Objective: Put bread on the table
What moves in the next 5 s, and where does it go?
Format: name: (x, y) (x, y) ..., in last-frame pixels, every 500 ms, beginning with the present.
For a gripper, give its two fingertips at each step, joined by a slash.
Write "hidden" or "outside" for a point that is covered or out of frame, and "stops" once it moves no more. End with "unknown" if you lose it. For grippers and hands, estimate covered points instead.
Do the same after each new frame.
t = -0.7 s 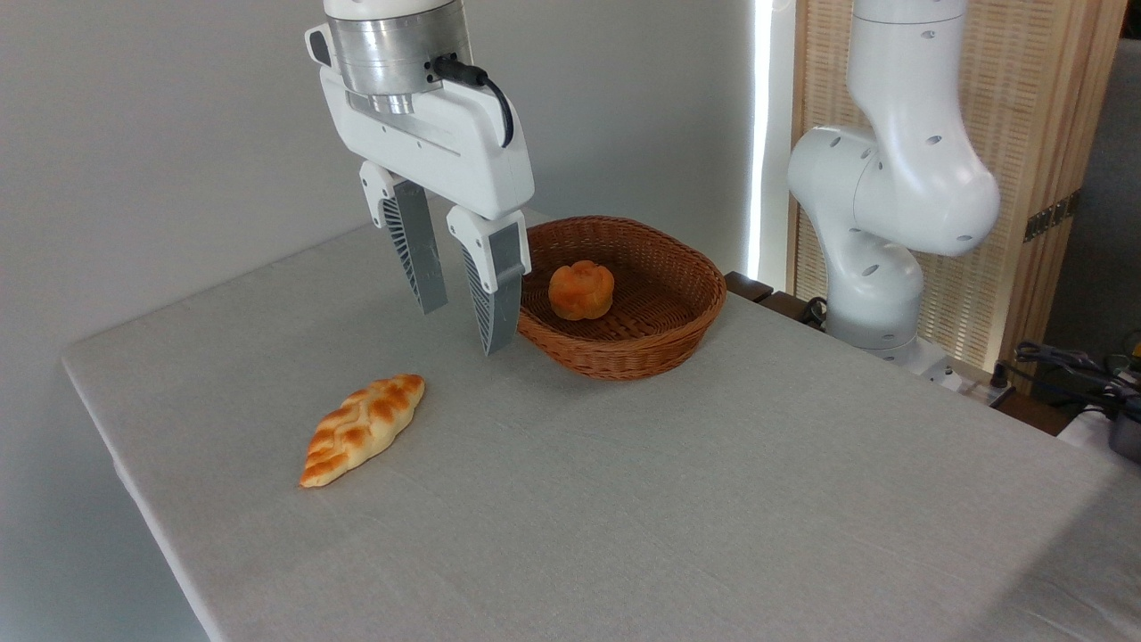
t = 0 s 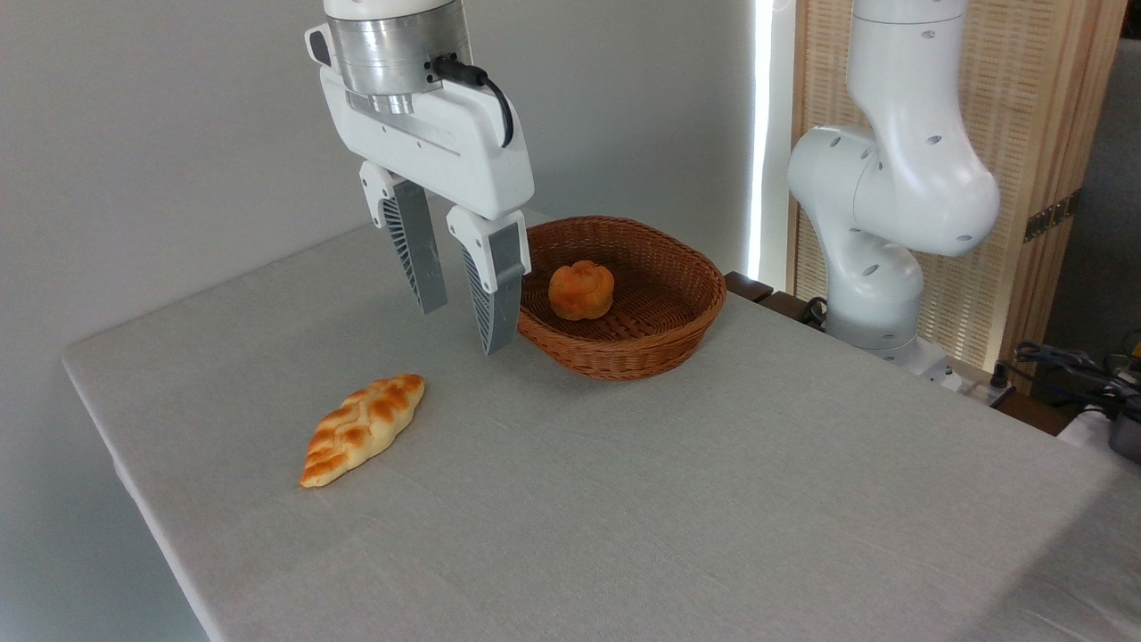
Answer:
robot gripper: (435, 309)/(497, 350) (446, 272)/(499, 313) (477, 238)/(516, 276) (528, 224)/(554, 254) (546, 259)/(570, 286) (562, 273)/(582, 297) (564, 276)/(577, 294) (564, 277)/(574, 291) (560, 273)/(569, 287) stops

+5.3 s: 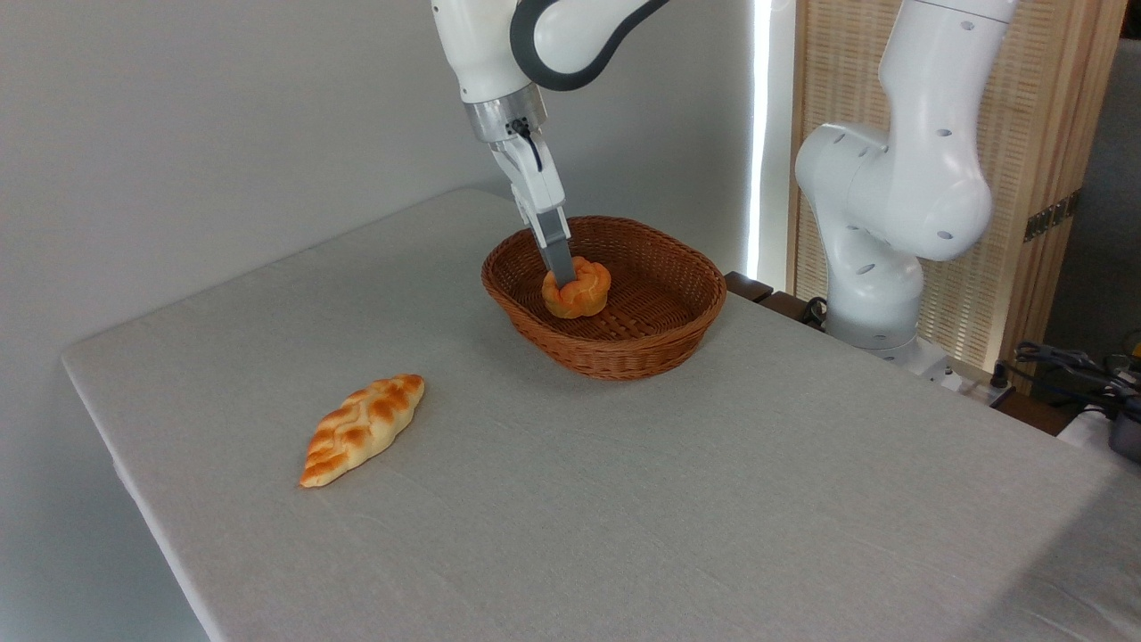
round orange bread roll: (576, 287) (574, 287) (565, 281) (552, 255) (499, 272) (458, 414) (458, 480) (449, 494) stops
robot gripper: (558, 271)/(565, 284) (558, 271)/(565, 282) (549, 264)/(556, 275) (534, 239)/(543, 248) (481, 249)/(490, 259) (440, 390)/(449, 404) (440, 452)/(452, 468) (433, 447)/(452, 467) (412, 399)/(453, 433) (399, 348)/(462, 389) (398, 325)/(465, 366)

